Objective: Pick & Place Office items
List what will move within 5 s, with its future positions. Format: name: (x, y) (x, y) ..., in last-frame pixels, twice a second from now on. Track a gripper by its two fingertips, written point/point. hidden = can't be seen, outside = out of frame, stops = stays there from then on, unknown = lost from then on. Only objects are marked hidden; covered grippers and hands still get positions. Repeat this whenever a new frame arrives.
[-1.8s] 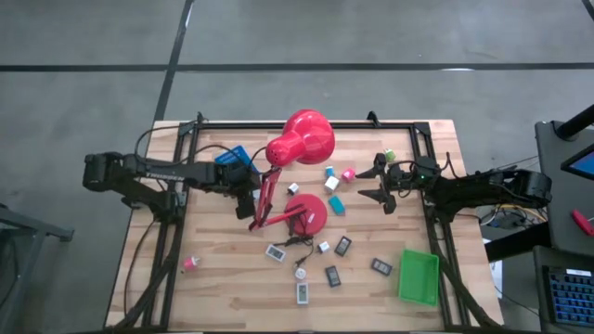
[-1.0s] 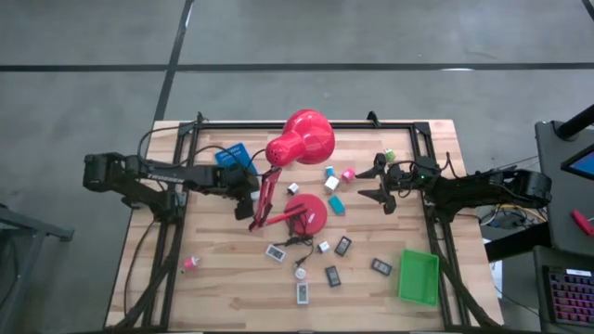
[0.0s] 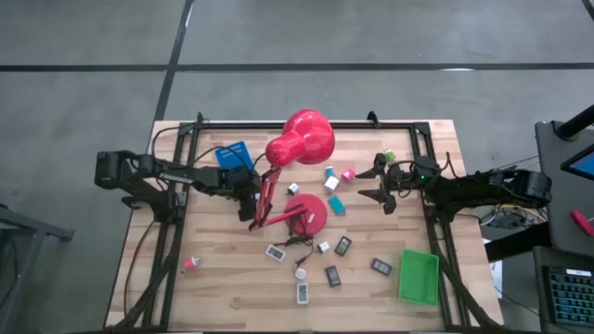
white charger block: (256, 197) (255, 189) (253, 182) (251, 174) (250, 160) (244, 149) (237, 149) (236, 153) (236, 156) stops
robot's left gripper: (254, 191)/(256, 199) (253, 191)/(255, 199) (255, 182)/(257, 191) (251, 169)/(255, 177) (251, 156)/(255, 164) (244, 146)/(248, 152) (237, 149)/(242, 154) (235, 154)/(241, 159) (236, 155)/(242, 159) (235, 154)/(243, 160) (235, 147)/(243, 154)

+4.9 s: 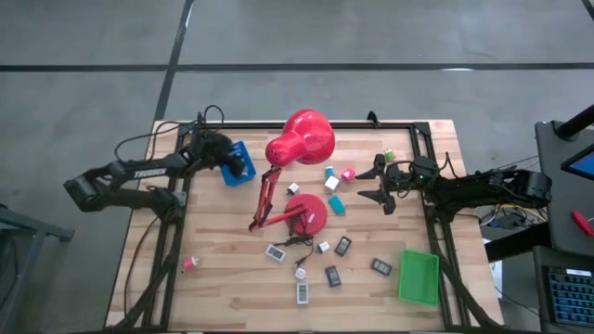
robot's left gripper: (235, 149)/(244, 156) (240, 145)/(248, 155) (249, 154)/(254, 167) (252, 159)/(256, 172) (254, 162)/(258, 175) stops
robot's right gripper: (357, 192)/(354, 178) (356, 192)/(354, 178) (351, 190)/(350, 177) (347, 184)/(347, 171) (352, 185)/(351, 173) (350, 181)/(346, 169) (351, 183)/(346, 172) (352, 184)/(347, 173) (352, 183)/(349, 172) (352, 183)/(348, 173) (351, 184)/(349, 177)

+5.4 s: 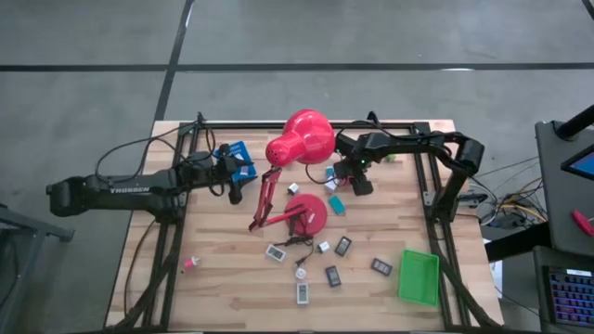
robot's left gripper: (254, 164)/(257, 177) (254, 164)/(257, 177) (248, 153)/(254, 166) (247, 152)/(252, 166) (258, 147)/(262, 161) (274, 141)/(278, 154) (279, 138)/(282, 151) stops
robot's right gripper: (349, 182)/(347, 175) (343, 173)/(342, 166) (315, 158)/(314, 150) (288, 155)/(287, 147) (278, 157)/(276, 149) (277, 155)/(275, 147) (277, 155)/(275, 147) (277, 155)/(275, 147) (277, 155)/(275, 147) (277, 156)/(274, 147) (283, 168)/(280, 151)

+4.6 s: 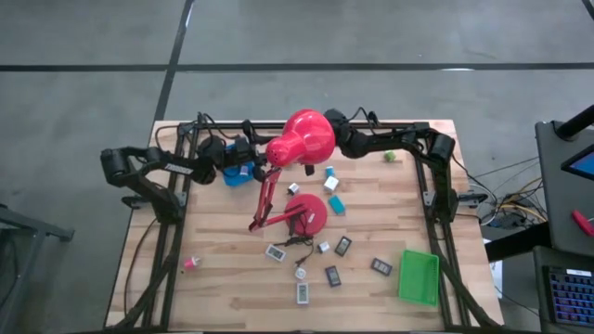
pink pencil sharpener: hidden hidden (261, 147) (252, 150) (247, 157) (247, 160) (247, 159) (245, 161) stops
robot's left gripper: (280, 138)/(282, 147) (280, 140)/(283, 148) (271, 143)/(274, 150) (252, 148)/(256, 155) (247, 155)/(251, 161) (247, 157)/(252, 163) (247, 156)/(251, 162) (246, 150)/(252, 159) (244, 140)/(251, 149) (241, 140)/(247, 150) (238, 142)/(244, 153)
robot's right gripper: (277, 158)/(274, 145) (287, 169)/(285, 154) (309, 179)/(307, 167) (317, 185)/(315, 173) (328, 191)/(327, 180) (335, 202)/(335, 190) (346, 220)/(347, 208) (350, 239)/(351, 226) (355, 237)/(357, 224) (340, 212)/(345, 199) (338, 216)/(344, 202)

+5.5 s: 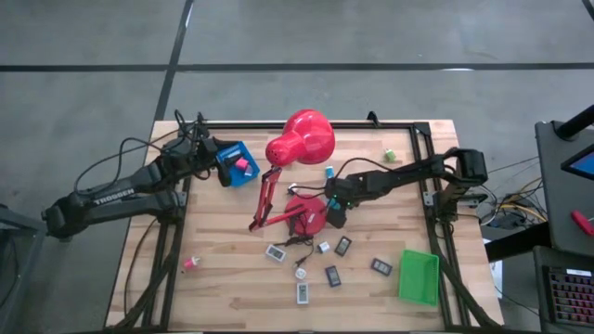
teal eraser: (337, 205) hidden hidden hidden (359, 201) (364, 229) (371, 253) (387, 266) (407, 270) hidden hidden
robot's right gripper: (330, 213)/(338, 199) (334, 211)/(338, 204) (338, 216)/(340, 209) (351, 215)/(355, 208) (355, 205)/(359, 199) (355, 229)/(356, 221) (371, 264)/(368, 255) (396, 272)/(395, 264) (410, 283)/(411, 275) (419, 290)/(421, 282) (420, 290)/(422, 282)

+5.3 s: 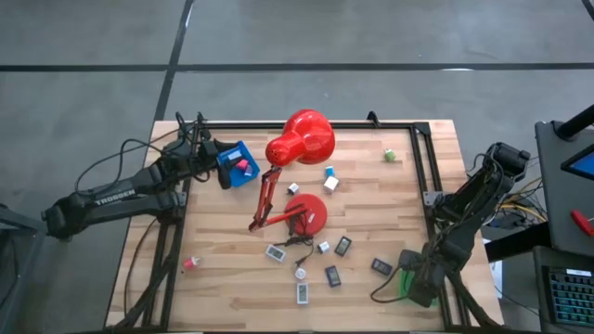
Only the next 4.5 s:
robot's right gripper: (418, 291)/(422, 279) (413, 283)/(418, 271) (396, 271)/(400, 258) (382, 271)/(387, 254) (376, 281)/(382, 260) (353, 274)/(359, 254) (334, 277)/(341, 259) (330, 280)/(340, 264) (328, 289)/(338, 272) (327, 286)/(336, 270)

